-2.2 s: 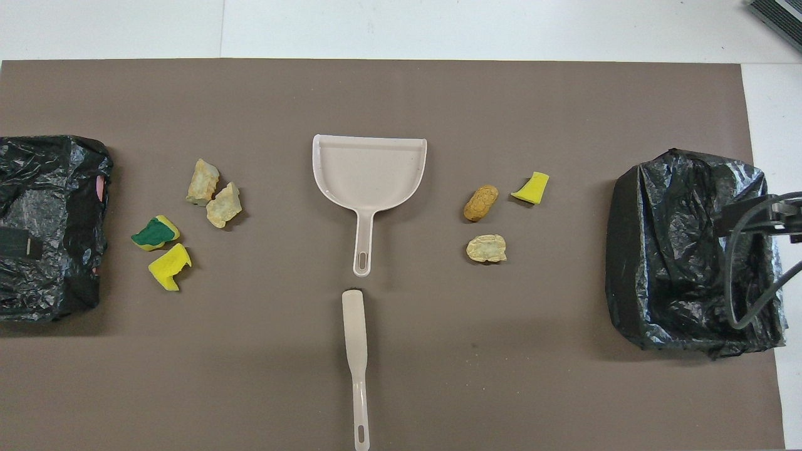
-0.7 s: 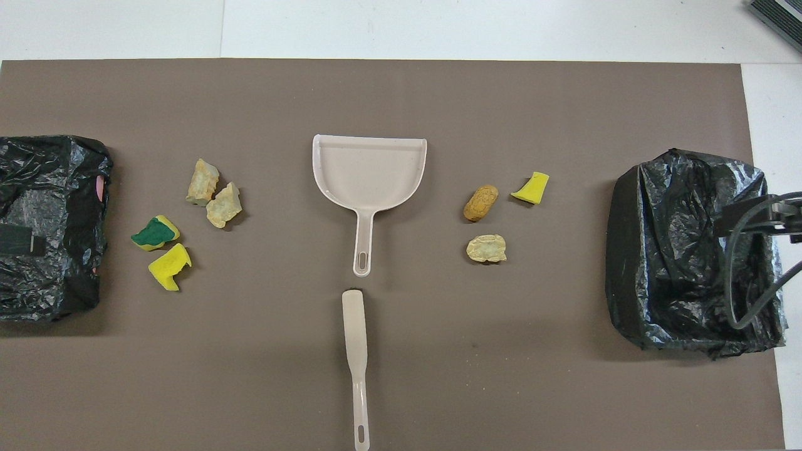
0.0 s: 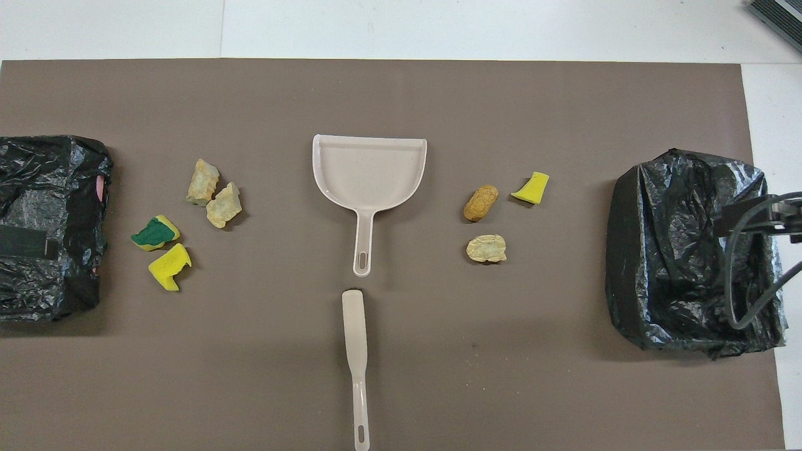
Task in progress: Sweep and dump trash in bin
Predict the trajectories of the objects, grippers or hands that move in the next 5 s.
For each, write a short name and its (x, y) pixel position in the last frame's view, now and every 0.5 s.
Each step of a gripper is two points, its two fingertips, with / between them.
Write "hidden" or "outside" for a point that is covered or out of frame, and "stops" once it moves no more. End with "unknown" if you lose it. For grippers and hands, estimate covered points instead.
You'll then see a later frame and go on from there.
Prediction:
beige hand brush: (357, 365) (357, 365) (357, 365) (357, 365) (357, 365) (357, 365) (357, 365) (311, 350) (249, 326) (161, 284) (114, 261)
robot's left gripper: (48, 249)/outside (165, 269)/(95, 267) (275, 318)/(214, 312) (345, 369)/(291, 364) (375, 386)/(326, 383) (375, 394)/(331, 391) (361, 395)/(348, 395) (337, 387)/(323, 387) (255, 359)/(239, 361) (163, 320)/(147, 321) (114, 297)/(99, 298)
robot's right gripper: (791, 233)/(719, 228) (791, 233)/(719, 228) (791, 233)/(719, 228) (791, 233)/(719, 228) (791, 233)/(719, 228) (791, 233)/(719, 228) (786, 233)/(715, 228) (684, 209)/(620, 212) (571, 190)/(513, 191) (457, 213)/(404, 209) (393, 235)/(345, 232)

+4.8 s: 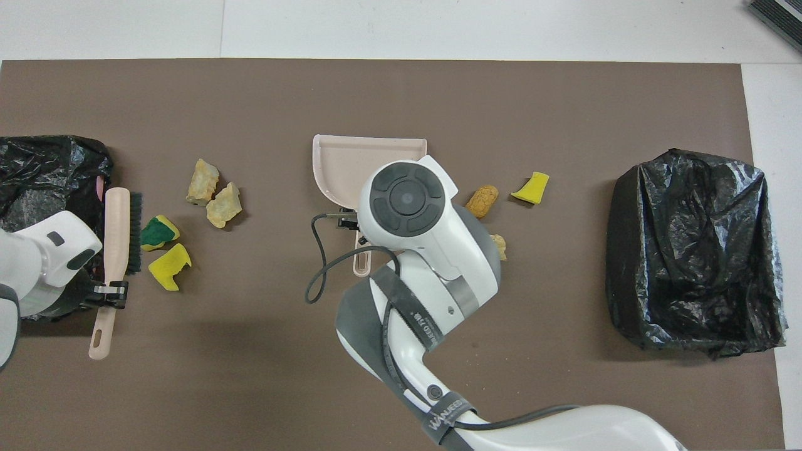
beige dustpan: (368, 183) (368, 183) (370, 184) (371, 182) (372, 179) (372, 220) (371, 239) stops
beige hand brush: (114, 264) (113, 254) (124, 259) (168, 266) (153, 245) (128, 237) (150, 259) (199, 278) (265, 282) (303, 281) (248, 255)
green and yellow sponge piece: (155, 232) (155, 232) (157, 233) (193, 239) (197, 242) (197, 242) (199, 242) (233, 243) (289, 236) (352, 243) (358, 243)
notched yellow sponge piece: (169, 266) (169, 266) (169, 266) (205, 268) (226, 274) (227, 274) (227, 274) (236, 274) (299, 281) (333, 286) (330, 278)
crusty bread chunk: (224, 205) (224, 205) (224, 205) (224, 205) (224, 205) (224, 205) (224, 205) (228, 205) (247, 205) stops
robot's left gripper: (120, 301)/(104, 302) (119, 286)/(104, 287) (127, 290)/(113, 291) (175, 297)/(161, 298) (169, 281)/(154, 284) (129, 264)/(113, 266) (155, 292)/(141, 293) (207, 308)/(193, 309) (275, 311)/(262, 313) (314, 311)/(301, 312) (261, 289)/(247, 291)
robot's right gripper: (409, 227)/(359, 223) (390, 242)/(346, 241) (380, 243)/(360, 243) (380, 243)/(365, 243) (412, 233)/(398, 241) (432, 238)/(426, 253) (438, 241)/(436, 256) stops

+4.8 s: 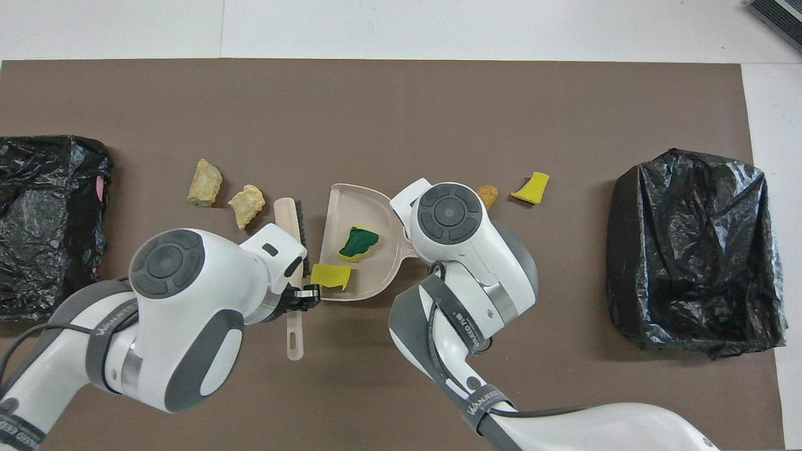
beige dustpan: (368, 243) (368, 243) (367, 245) (367, 246) (367, 246) (367, 246) (368, 246) (374, 244) (403, 226) (485, 217) (582, 208)
beige hand brush: (292, 272) (197, 236) (160, 204) (197, 206) (254, 240) (297, 267) (299, 271) (258, 275) (257, 305) (318, 341) (341, 353)
green and yellow sponge piece: (358, 243) (358, 243) (357, 244) (357, 244) (357, 245) (373, 251) (384, 255) (390, 252) (421, 236) (504, 225) (598, 220)
notched yellow sponge piece: (330, 277) (330, 280) (329, 282) (328, 282) (328, 283) (333, 286) (340, 286) (346, 282) (375, 268) (458, 262) (550, 255)
crusty bread chunk: (204, 183) (204, 183) (204, 183) (230, 191) (282, 218) (325, 240) (337, 246) (342, 243) (367, 227) (445, 218) (538, 209)
crusty bread chunk: (247, 205) (247, 205) (247, 205) (257, 211) (306, 228) (346, 243) (358, 250) (362, 247) (390, 229) (471, 220) (565, 213)
robot's left gripper: (300, 302)/(286, 304) (207, 271)/(192, 272) (151, 234)/(137, 233) (191, 235)/(178, 232) (247, 273)/(234, 270) (306, 301)/(294, 299) (311, 303)/(298, 302) (259, 312)/(244, 312) (264, 337)/(248, 339) (335, 376)/(321, 377) (356, 389)/(343, 390)
robot's right gripper: (438, 244)/(436, 260) (438, 244)/(436, 260) (436, 245)/(434, 260) (436, 245)/(434, 261) (436, 246)/(434, 261) (436, 246)/(434, 261) (437, 245)/(435, 261) (442, 240)/(441, 256) (478, 222)/(478, 239) (565, 200)/(567, 218) (668, 191)/(667, 209)

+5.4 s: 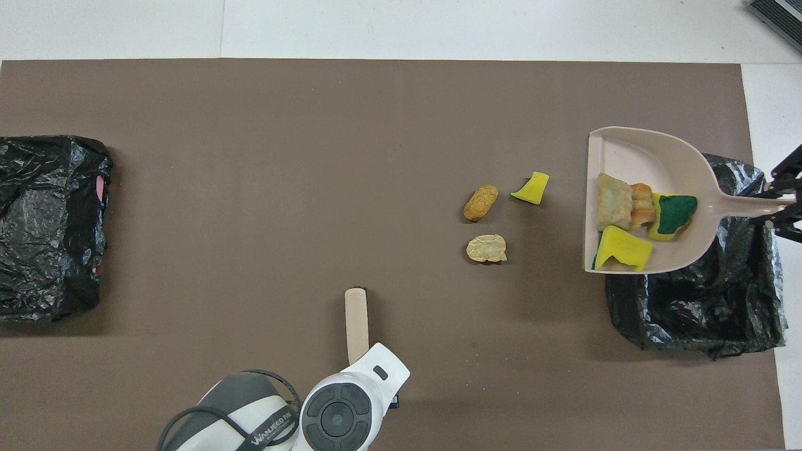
beige dustpan: (659, 202) (733, 225) (778, 250) (786, 252) (784, 247) (790, 245) (792, 239) (792, 231) (773, 237) (779, 250) (749, 237)
green and yellow sponge piece: (673, 215) (745, 237) (789, 260) (787, 258) (770, 248) (769, 247) (770, 241) (769, 237) (715, 233) (668, 231) hidden
notched yellow sponge piece: (623, 249) (691, 271) (734, 292) (731, 292) (713, 286) (711, 288) (704, 296) (694, 307) stops
crusty bread chunk: (613, 202) (659, 228) (666, 255) (668, 262) stops
crusty bread chunk: (640, 207) (706, 230) (746, 251) (725, 248) (685, 236) (684, 234) (684, 234) (684, 234) (685, 234) (685, 234) hidden
robot's left gripper: (366, 395)/(353, 396) (368, 390)/(355, 391) (377, 366)/(331, 372) (318, 298)/(270, 311) (224, 279)/(175, 288) (148, 256)/(95, 265) (95, 238)/(31, 246) (43, 235)/outside (44, 222)/outside (52, 226)/outside (53, 226)/outside
robot's right gripper: (757, 200)/(758, 219) outside outside outside outside outside outside outside outside outside outside

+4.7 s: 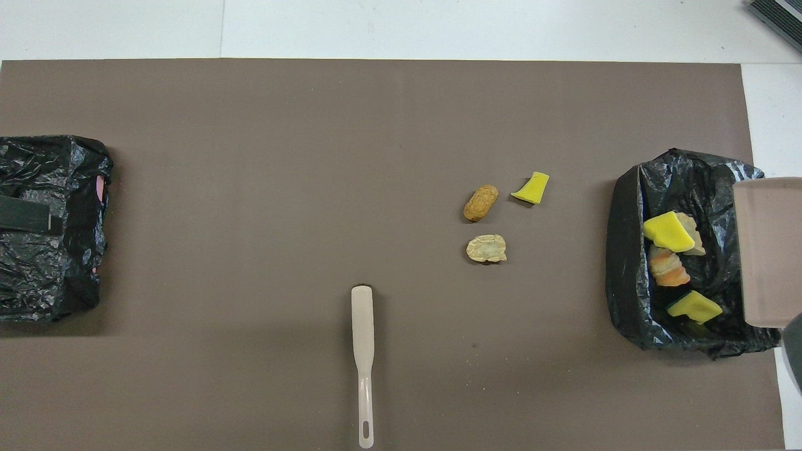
beige dustpan: (794, 251) (720, 228) (646, 204) (576, 176) (510, 156) (444, 143) (389, 149) (364, 159) stops
robot's left gripper: (53, 226)/outside (53, 227)/outside (53, 227)/outside (54, 227)/outside (54, 227)/outside (54, 227)/outside (54, 227)/outside (54, 227)/outside (55, 228)/outside (68, 224)/outside (166, 190)/(100, 199)
robot's right gripper: outside outside (743, 239)/(732, 256) (653, 236)/(636, 247) (551, 223)/(533, 227) (461, 204)/(444, 205) (391, 214)/(376, 214) (372, 213)/(350, 213) (376, 204)/(328, 204) (380, 259)/(331, 256) (384, 343)/(335, 342)

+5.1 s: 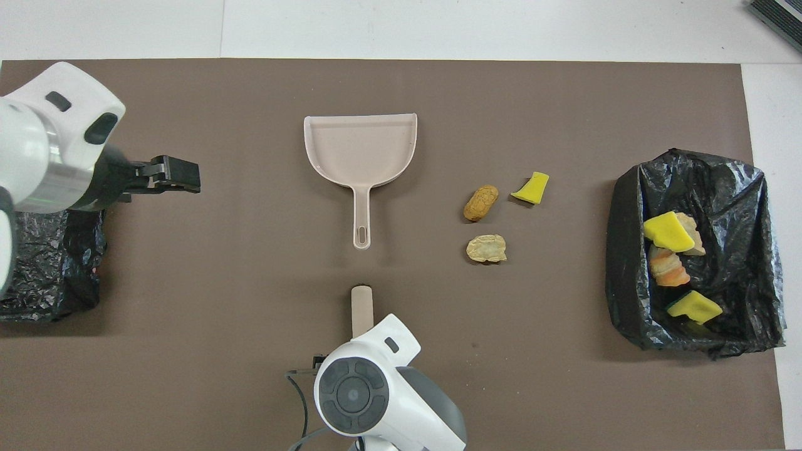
beige dustpan: (361, 162) (361, 162) (361, 162) (361, 162) (359, 161) (352, 155) (344, 138) (345, 151) (323, 198) (324, 235) (338, 237)
beige hand brush: (363, 361) (363, 361) (364, 361) (373, 361) (395, 355) (451, 332) (516, 293) (585, 243) (575, 228) (551, 228) (505, 234)
golden brown nugget: (480, 203) (480, 203) (480, 203) (480, 203) (480, 203) (480, 203) (480, 203) (480, 203) (480, 203) (474, 203) (445, 202)
small yellow sponge wedge: (531, 189) (531, 189) (531, 189) (531, 189) (531, 189) (531, 189) (531, 189) (531, 189) (531, 188) (518, 185) (474, 192)
robot's left gripper: (193, 184)/(128, 193) (299, 174)/(242, 186) (359, 184)/(310, 194) (382, 209)/(336, 216) (385, 214)/(342, 220) (360, 208)/(344, 209) (335, 197)/(319, 193) (315, 209)/(301, 201) (257, 238)/(249, 223) (258, 260)/(252, 244) (277, 269)/(272, 254)
robot's right gripper: (386, 361)/(337, 358) (398, 403)/(349, 400) (391, 408)/(351, 405) (377, 405)/(363, 404) (396, 401)/(382, 400) (456, 385)/(441, 383) (520, 344)/(505, 343) (603, 289)/(588, 290) (593, 270)/(579, 272) (567, 266)/(554, 269) (517, 276)/(504, 278)

